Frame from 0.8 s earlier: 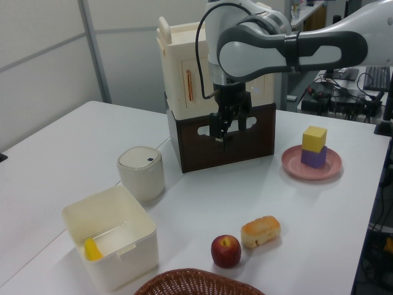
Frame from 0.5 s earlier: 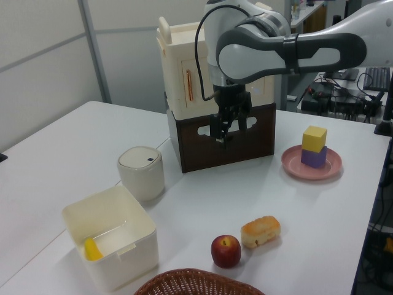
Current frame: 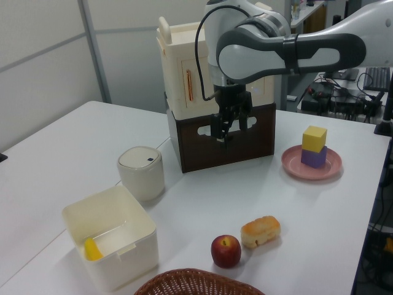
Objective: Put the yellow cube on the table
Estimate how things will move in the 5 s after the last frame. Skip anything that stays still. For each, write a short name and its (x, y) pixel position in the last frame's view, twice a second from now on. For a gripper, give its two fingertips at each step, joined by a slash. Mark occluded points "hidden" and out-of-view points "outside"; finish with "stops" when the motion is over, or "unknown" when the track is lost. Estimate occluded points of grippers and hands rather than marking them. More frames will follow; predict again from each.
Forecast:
yellow cube: (314, 139) (314, 139) (314, 139) (314, 139) (314, 139) (314, 137) (290, 137) (251, 147) (221, 176) (216, 187) (223, 199)
gripper: (243, 130)/(225, 147) (261, 115)/(245, 130) (311, 95)/(298, 109) (331, 102)/(322, 115) (327, 126)/(320, 139) (322, 137)/(318, 146) (308, 126)/(303, 135) (261, 144)/(253, 154) (230, 174)/(221, 185) (227, 183)/(217, 196) (217, 170)/(203, 188)

